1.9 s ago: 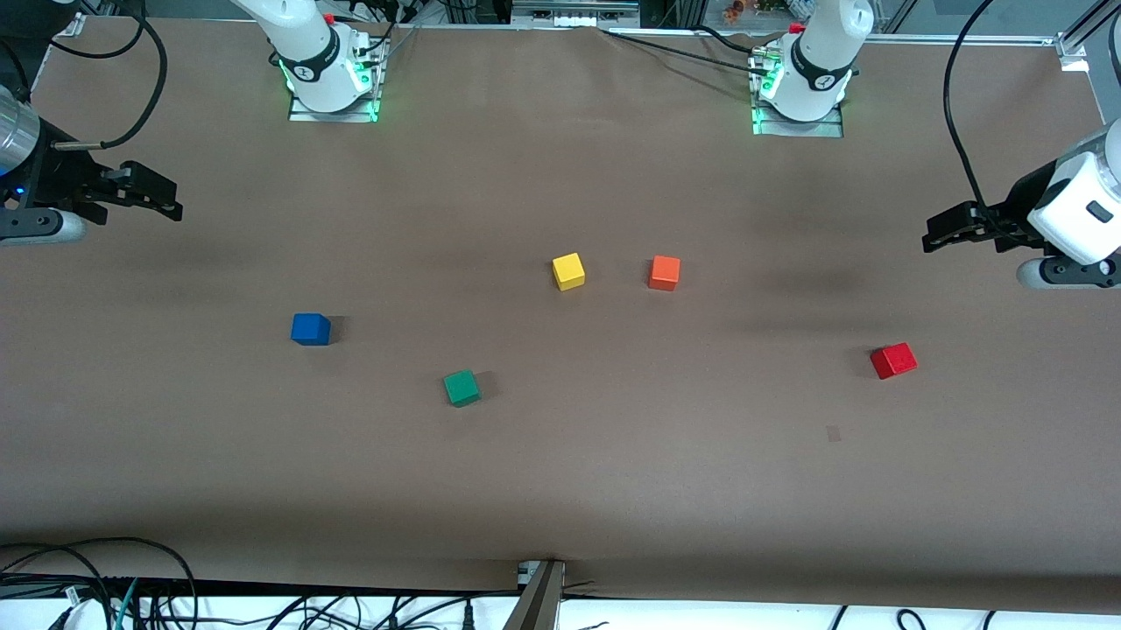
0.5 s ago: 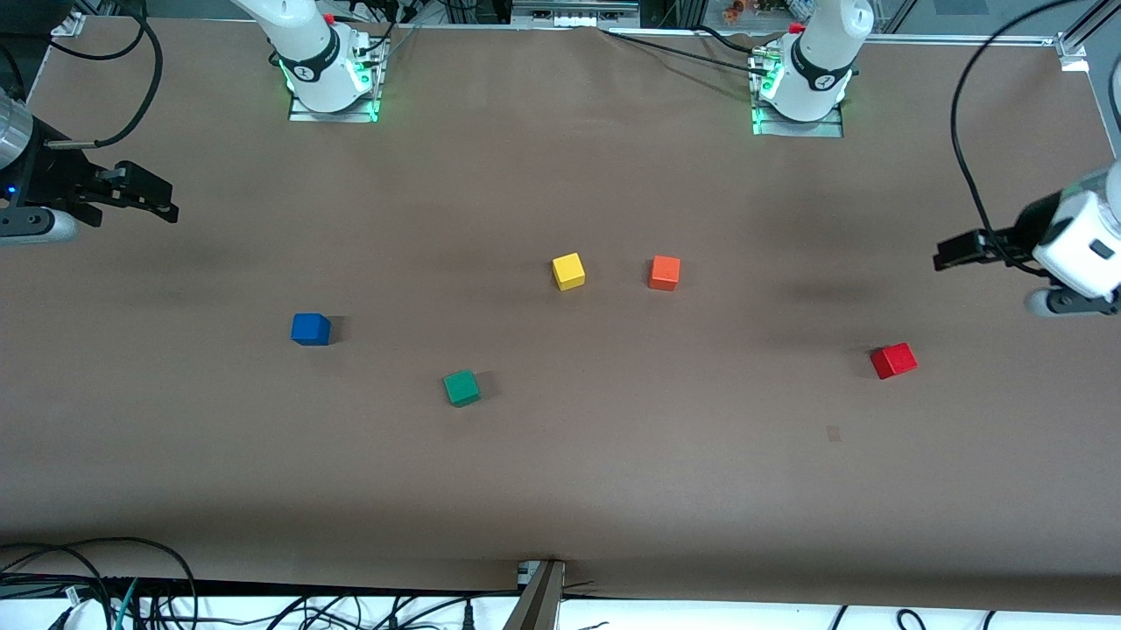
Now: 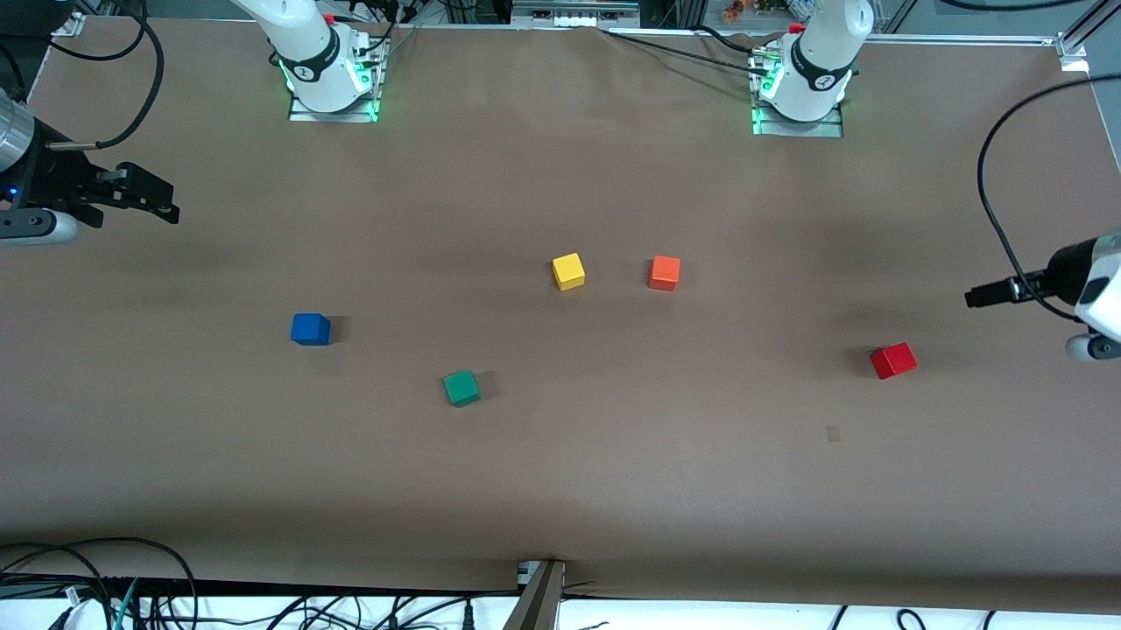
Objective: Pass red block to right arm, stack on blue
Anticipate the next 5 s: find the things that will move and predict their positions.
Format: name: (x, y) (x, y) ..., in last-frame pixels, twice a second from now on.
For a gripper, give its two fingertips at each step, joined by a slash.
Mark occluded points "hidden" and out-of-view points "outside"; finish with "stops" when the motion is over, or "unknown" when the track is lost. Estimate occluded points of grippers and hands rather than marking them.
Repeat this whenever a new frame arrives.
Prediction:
red block: (893, 360) (893, 360) (893, 360) (893, 360) (893, 360) (895, 362) (895, 370) (856, 375) (764, 368) (683, 339) (633, 317)
robot's left gripper: (969, 300)/(1027, 288) (945, 337)/(995, 324) (909, 353)/(955, 341) (889, 367)/(932, 356) (874, 368)/(916, 357) (876, 361)/(902, 353) (877, 368)/(902, 362) (837, 374)/(866, 374) (747, 354)/(775, 369) (662, 312)/(688, 339) (629, 293)/(642, 332)
robot's right gripper: (104, 220)/(173, 217) (108, 221)/(178, 217) (125, 222)/(195, 216) (119, 222)/(188, 217) (120, 222)/(190, 217) (119, 222)/(189, 217) (121, 222)/(190, 217) (109, 223)/(181, 218) (108, 223)/(181, 219) (109, 224)/(181, 219) (148, 250)/(214, 245)

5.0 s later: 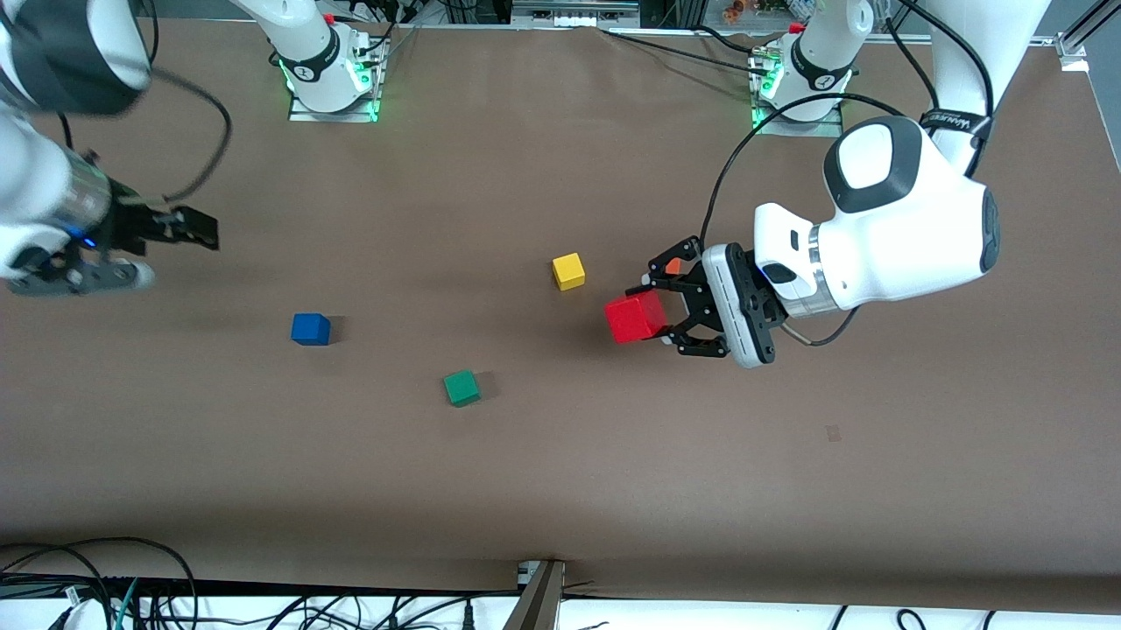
red block: (634, 317) (572, 302) (528, 294) (501, 284) (485, 281) (480, 282) (478, 295) (476, 308) (474, 312) stops
robot's left gripper: (629, 294)/(643, 332) (573, 281)/(582, 322) (524, 274)/(535, 315) (489, 261)/(499, 302) (481, 260)/(491, 301) (479, 264)/(489, 305) (471, 277)/(481, 319) (475, 290)/(487, 332) (472, 293)/(483, 335) stops
robot's right gripper: (147, 249)/(213, 244) (217, 253)/(270, 237) (317, 255)/(340, 235) (358, 280)/(343, 273) (415, 300)/(386, 305) (458, 309)/(430, 318) (472, 312)/(446, 321) (476, 315)/(449, 324) (488, 317)/(464, 327) (497, 319)/(480, 324) (496, 320)/(480, 325)

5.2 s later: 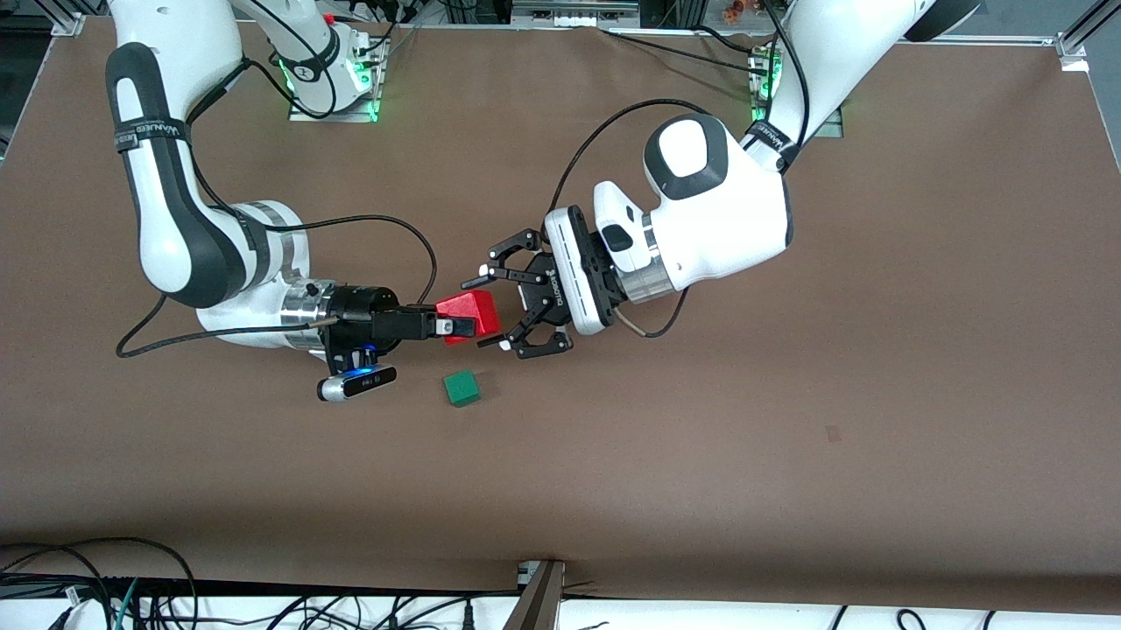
red block: (468, 317) (434, 329) (387, 331) (345, 334) (258, 336) (258, 328) (265, 320) (275, 317) (286, 314) (294, 316) (299, 320)
robot's left gripper: (467, 291)/(481, 342) (474, 285)/(495, 355) (550, 307)/(565, 373) (668, 334)/(683, 391) (729, 334)/(760, 378) (787, 337)/(836, 367) (875, 338)/(938, 363) (942, 297)/(1017, 316) (941, 251)/(1011, 257) (937, 243)/(1005, 249) (932, 242)/(1000, 249)
robot's right gripper: (494, 322)/(478, 326) (467, 336)/(449, 341) (408, 341)/(405, 337) (356, 344)/(370, 337) (254, 346)/(279, 340) (221, 341)/(251, 337) (251, 325)/(283, 322) (273, 317)/(302, 316) (275, 320)/(304, 319) (280, 328)/(308, 328) (285, 329)/(312, 329)

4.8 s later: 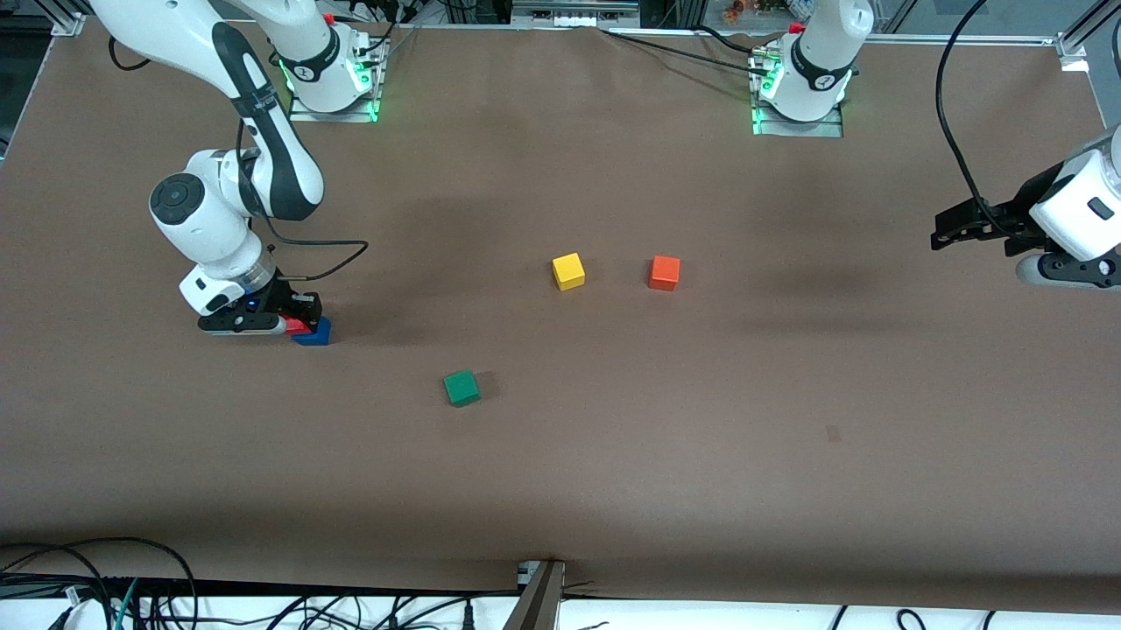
robot's right gripper: (283, 329)/(311, 329) (285, 329)/(313, 329) (285, 330)/(313, 330) (285, 332)/(312, 332) (285, 333)/(313, 333) (285, 333)/(312, 334) (276, 331)/(320, 332) (259, 338)/(306, 340) (233, 338)/(283, 341) (174, 307)/(231, 311) (136, 233)/(198, 234)

